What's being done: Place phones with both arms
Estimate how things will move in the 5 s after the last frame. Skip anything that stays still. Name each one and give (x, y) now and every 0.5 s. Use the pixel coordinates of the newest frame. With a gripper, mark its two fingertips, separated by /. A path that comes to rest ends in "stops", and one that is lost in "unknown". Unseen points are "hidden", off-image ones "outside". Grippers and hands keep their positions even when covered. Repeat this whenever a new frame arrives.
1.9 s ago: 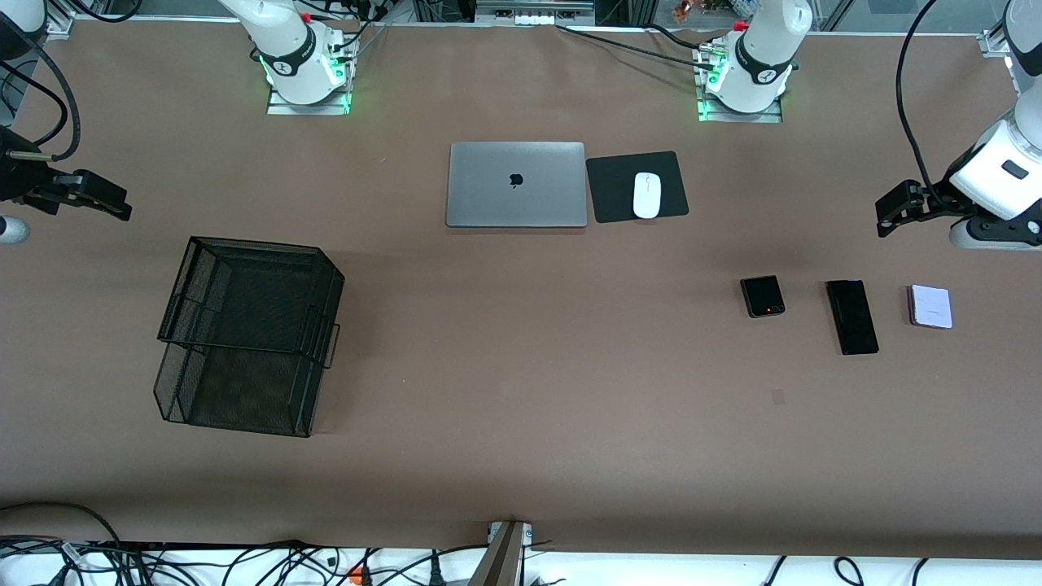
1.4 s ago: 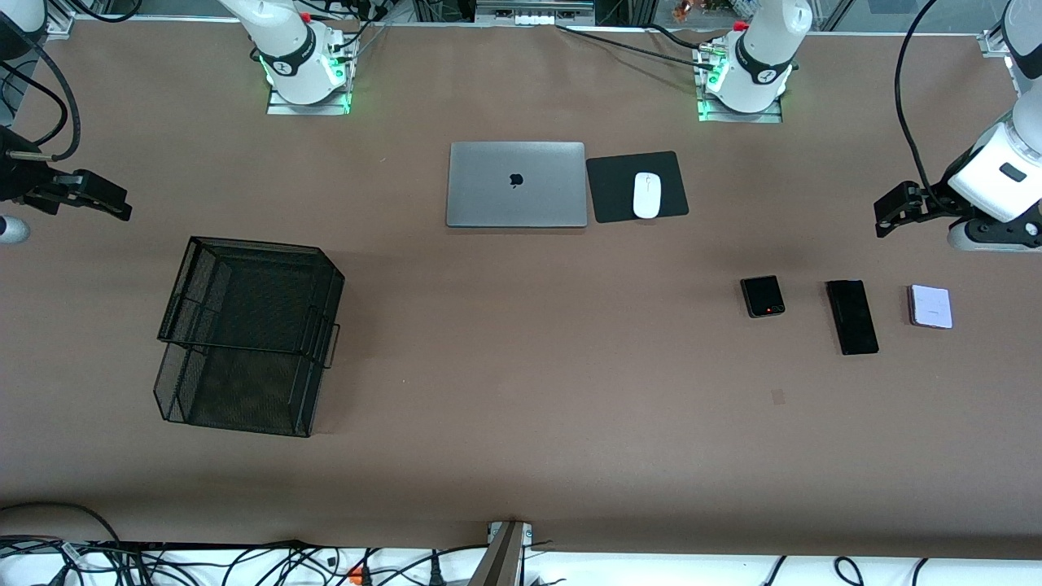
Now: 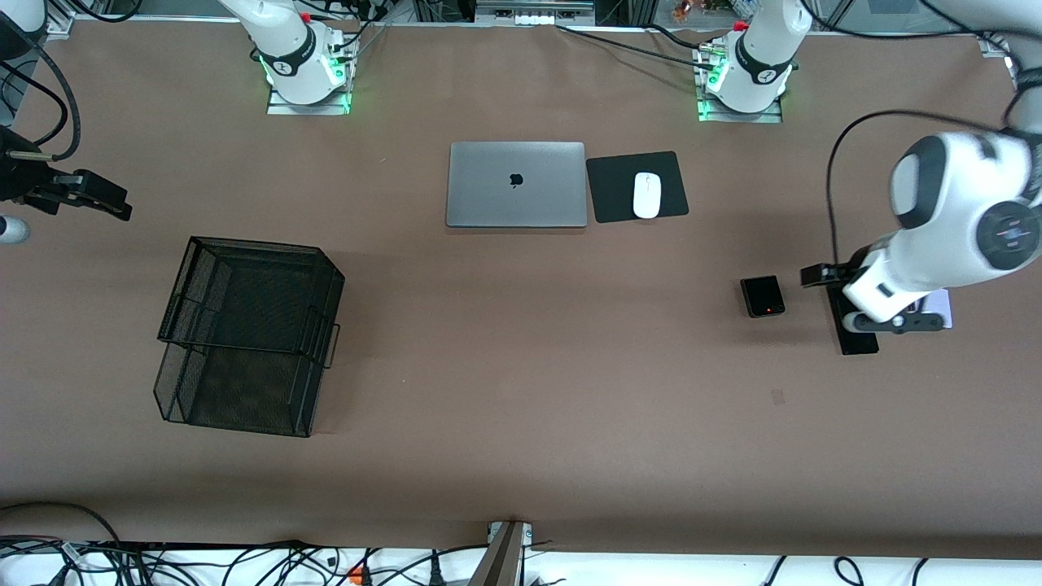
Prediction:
small black folded phone: (762, 296) (762, 296) (762, 296) (762, 296) (758, 304) (694, 308) (582, 304) (535, 302) (523, 301) stops
robot's left gripper: (807, 281)/(858, 280) (768, 298)/(811, 297) (740, 296)/(778, 292) (737, 296)/(774, 292) (741, 302)/(774, 299) (684, 306)/(722, 310) (538, 305)/(573, 305) (502, 305)/(542, 301) (618, 316)/(665, 308) (757, 328)/(810, 325) (830, 321)/(881, 320)
robot's right gripper: (60, 209)/(126, 215) (60, 209)/(126, 215) (60, 209)/(126, 215) (60, 209)/(126, 215) (60, 209)/(126, 215) (60, 208)/(126, 215) (60, 208)/(126, 214) (61, 209)/(127, 214) (114, 216)/(179, 216) (338, 233)/(396, 228) (493, 241)/(543, 231)

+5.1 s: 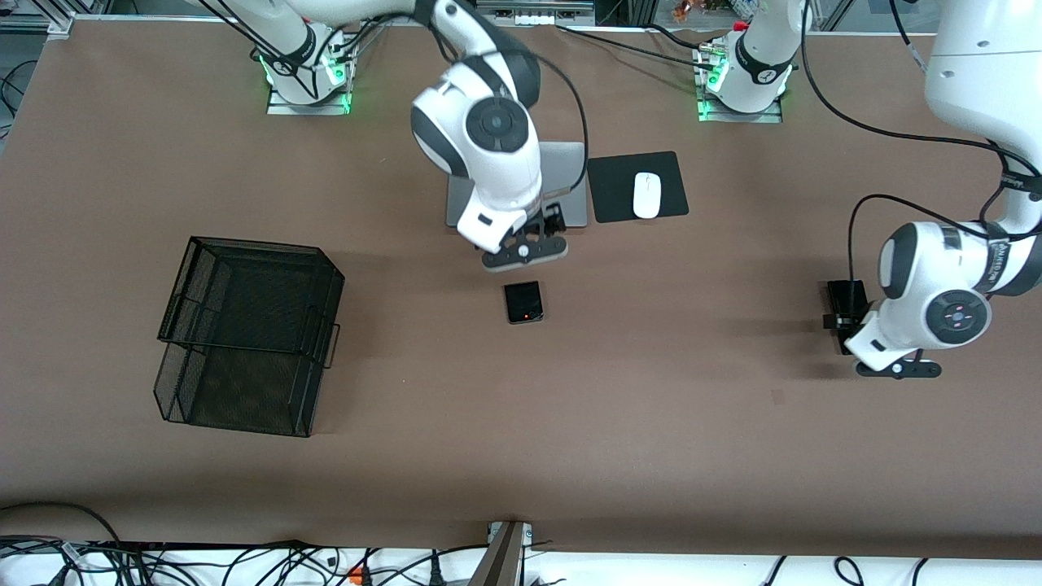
small black folded phone: (523, 301) (523, 301) (523, 301) (523, 301) (523, 301) (523, 301) (487, 299) (362, 295) (226, 295) (210, 300) (210, 300)
long black smartphone: (852, 317) (852, 317) (852, 317) (851, 318) (842, 322) (789, 324) (727, 315) (633, 300) (531, 284) (515, 278) (515, 278)
robot's left gripper: (833, 322)/(883, 321) (839, 317)/(882, 319) (831, 317)/(871, 317) (834, 319)/(866, 319) (820, 322)/(856, 324) (760, 321)/(799, 327) (714, 315)/(753, 321) (608, 299)/(644, 305) (505, 279)/(538, 283) (501, 278)/(542, 283) (655, 303)/(705, 302)
robot's right gripper: (495, 250)/(544, 240) (501, 295)/(544, 284) (505, 307)/(545, 295) (505, 310)/(545, 297) (502, 312)/(542, 301) (505, 311)/(541, 302) (486, 315)/(522, 309) (326, 302)/(372, 304) (196, 296)/(239, 300) (192, 295)/(231, 301) (169, 304)/(220, 309)

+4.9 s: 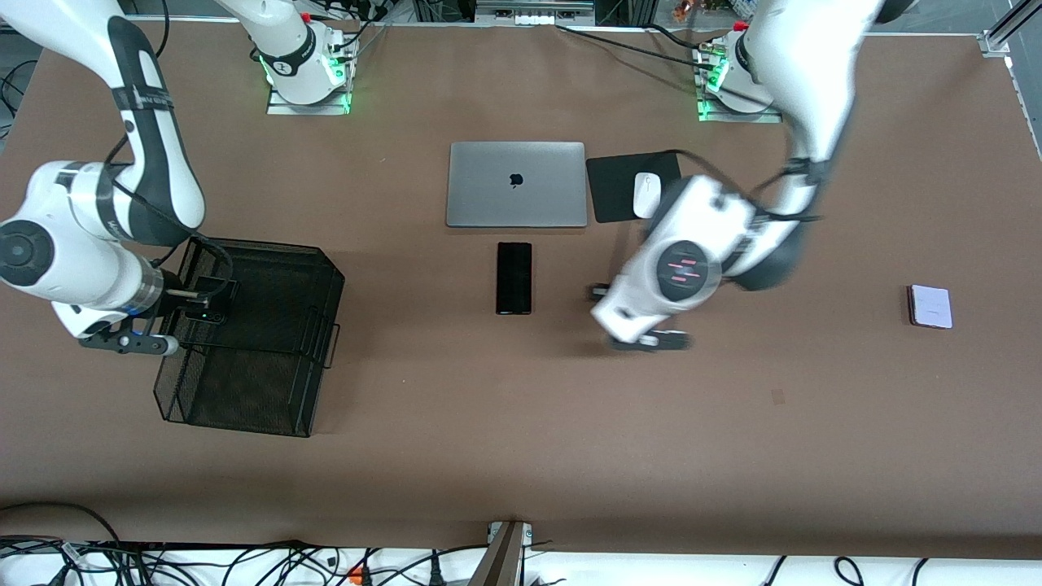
long black smartphone: (515, 278) (515, 278) (515, 278) (515, 278) (515, 278) (515, 278) (516, 280) (452, 283) (371, 287) (289, 291) (276, 294)
lilac folded phone: (930, 306) hidden (930, 306) (930, 306) (930, 306) (930, 306) (928, 311) (831, 311) (706, 310) (582, 308) (541, 300)
robot's left gripper: (606, 296)/(654, 296) (809, 323)/(862, 320) (910, 313)/(959, 319) (917, 309)/(962, 316) (909, 305)/(952, 312) (906, 303)/(945, 309) (903, 303)/(939, 310) (891, 307)/(931, 316) (728, 305)/(767, 315) (573, 307)/(608, 314) (504, 287)/(544, 293)
robot's right gripper: (174, 304)/(223, 310) (202, 293)/(260, 294) (403, 260)/(455, 267) (500, 263)/(546, 261) (503, 281)/(545, 277) (493, 283)/(534, 281) (498, 283)/(531, 282) (483, 283)/(519, 284) (352, 283)/(395, 286) (248, 288)/(289, 289) (253, 297)/(298, 298)

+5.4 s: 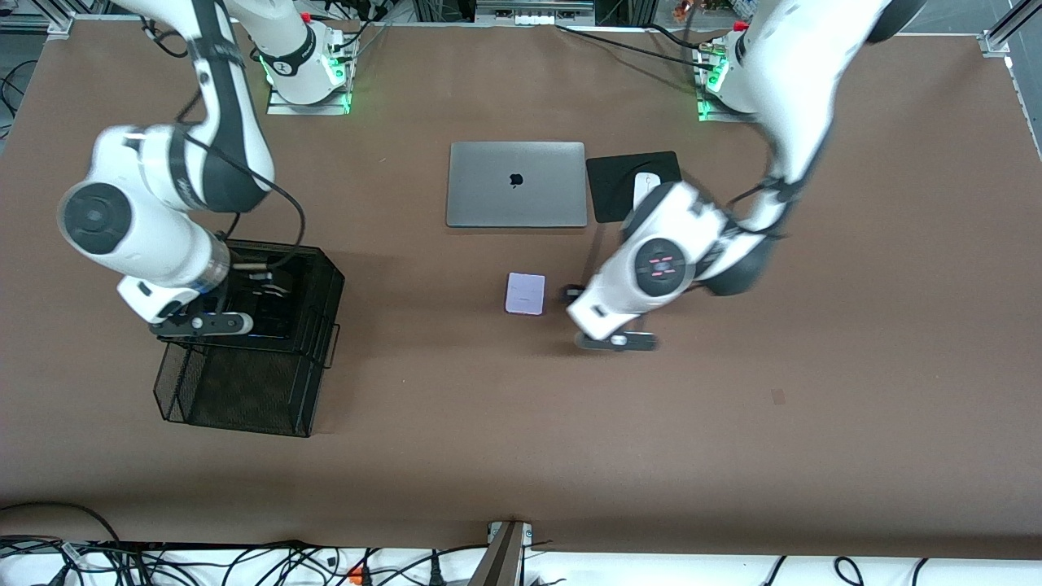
lilac folded phone: (524, 293) (524, 293) (524, 293) (524, 293) (524, 293) (524, 293) (524, 293) (466, 287) (305, 345) (219, 393) (228, 395)
robot's left gripper: (568, 299)/(614, 302) (723, 282)/(783, 288) (865, 243)/(930, 255) (902, 203)/(973, 216) (894, 206)/(964, 219) (892, 220)/(963, 234) stops
robot's right gripper: (230, 293)/(282, 293) (283, 269)/(339, 273) (459, 248)/(509, 261) (509, 262)/(553, 273) (505, 285)/(546, 296) (503, 286)/(543, 297) (506, 289)/(541, 299) (441, 278)/(484, 287) (267, 336)/(315, 339) (193, 397)/(241, 391) (209, 407)/(253, 400)

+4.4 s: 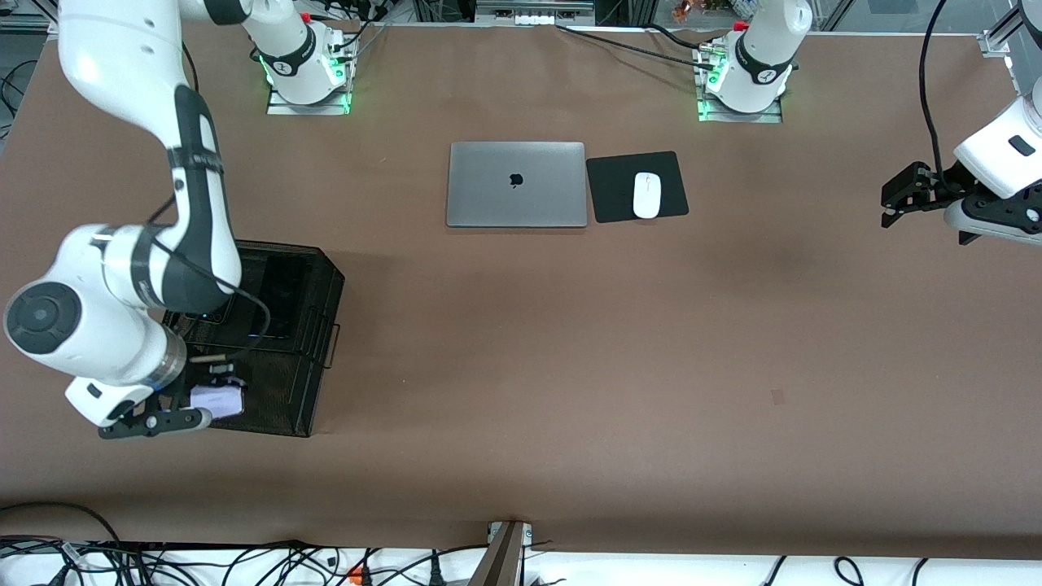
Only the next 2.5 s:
robot's right gripper: (193, 392)/(241, 386) (206, 408)/(251, 401) (206, 398)/(254, 394) (150, 364)/(206, 359) (107, 289)/(171, 286) (67, 225)/(133, 225)

